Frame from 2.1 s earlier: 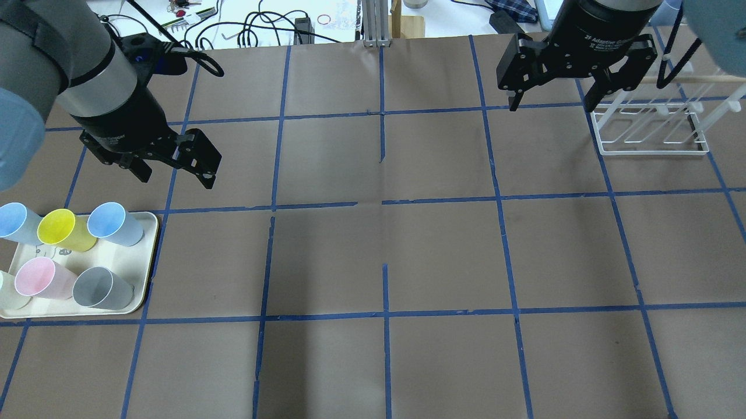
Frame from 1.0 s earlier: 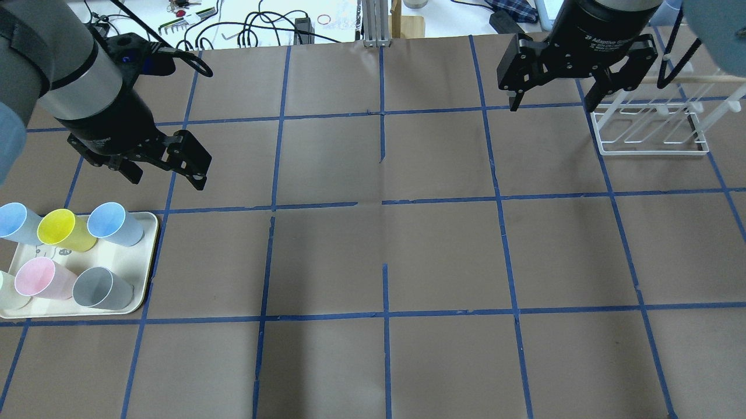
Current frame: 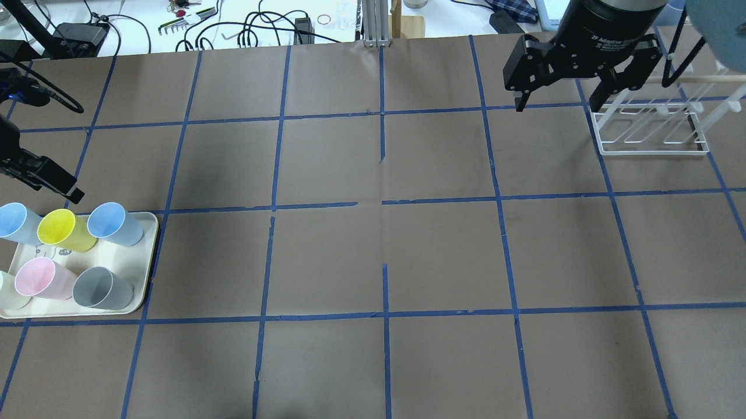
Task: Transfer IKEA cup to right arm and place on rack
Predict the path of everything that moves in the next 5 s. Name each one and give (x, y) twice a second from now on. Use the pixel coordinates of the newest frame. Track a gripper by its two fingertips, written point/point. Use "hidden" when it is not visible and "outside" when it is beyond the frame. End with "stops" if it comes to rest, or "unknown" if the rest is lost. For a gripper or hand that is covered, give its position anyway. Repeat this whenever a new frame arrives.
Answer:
light blue cup: (115, 223) (115, 223) (115, 223) (115, 223) (115, 223) (116, 224) (116, 226) (123, 211) (157, 186) (212, 158) (275, 117)
robot's left gripper: (40, 184)/(79, 197) (61, 197)/(88, 209) (80, 199)/(97, 209) (86, 201)/(102, 211) (84, 209)/(100, 219) (89, 211)/(105, 220) (99, 218)/(103, 220) (105, 207)/(106, 207) (133, 190)/(133, 189) (194, 171)/(194, 170) (261, 142)/(261, 141)
robot's right gripper: (522, 107)/(590, 107) (546, 107)/(613, 105) (616, 106)/(682, 100) (672, 117)/(731, 116) (650, 124)/(696, 140) (611, 122)/(644, 157) (584, 104)/(604, 160) (575, 82)/(584, 149) (561, 54)/(561, 124) (518, 21)/(515, 95) (480, 0)/(477, 79)

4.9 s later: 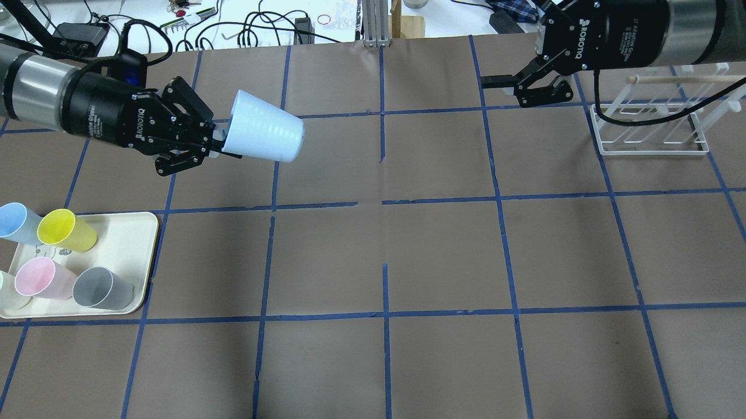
light blue cup: (263, 128) (331, 67) (377, 31) (395, 26) (397, 32) (394, 32) (393, 29) (406, 39) (430, 60) (454, 81) (510, 107)
robot's left gripper: (247, 149)/(247, 148) (320, 100)/(320, 98) (364, 61)/(364, 60) (383, 61)/(383, 59) (384, 68)/(384, 66) (384, 69)/(384, 67) (384, 69)/(384, 66) (363, 89)/(355, 22) (313, 118)/(312, 44) (225, 172)/(263, 136) (130, 168)/(188, 155)
robot's right gripper: (484, 2)/(480, 80) (471, 1)/(469, 81) (440, 10)/(441, 91) outside/(417, 67) outside/(415, 66) outside/(410, 61) outside/(409, 58) outside/(411, 55) outside/(429, 48) (455, 35)/(465, 82) (505, 77)/(531, 101)

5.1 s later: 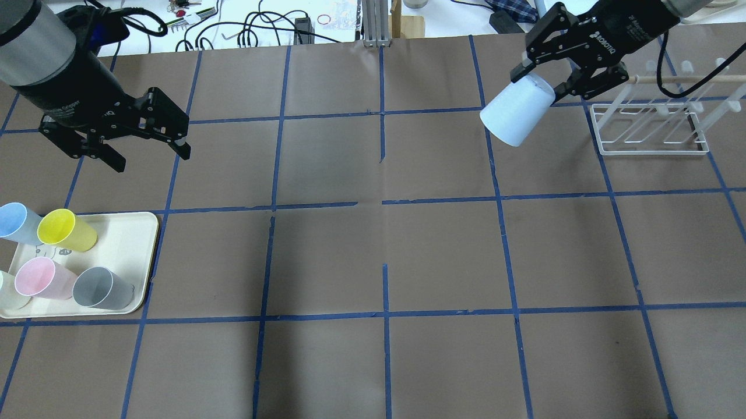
light blue cup: (518, 109) (599, 99) (660, 87) (672, 95) (663, 99) (658, 103) (653, 115) (650, 125) stops
robot's left gripper: (128, 167)/(187, 155) (148, 174)/(210, 175) (154, 182)/(213, 189) (153, 183)/(213, 187) (151, 185)/(212, 186) (154, 176)/(214, 177) (153, 180)/(213, 181) stops
robot's right gripper: (513, 79)/(540, 102) (587, 79)/(624, 85) (653, 66)/(694, 64) (659, 77)/(698, 77) (651, 82)/(687, 82) (648, 81)/(686, 82) (644, 74)/(697, 74) (612, 71)/(666, 70) (537, 82)/(596, 79) (476, 113)/(540, 114) (465, 120)/(529, 122)

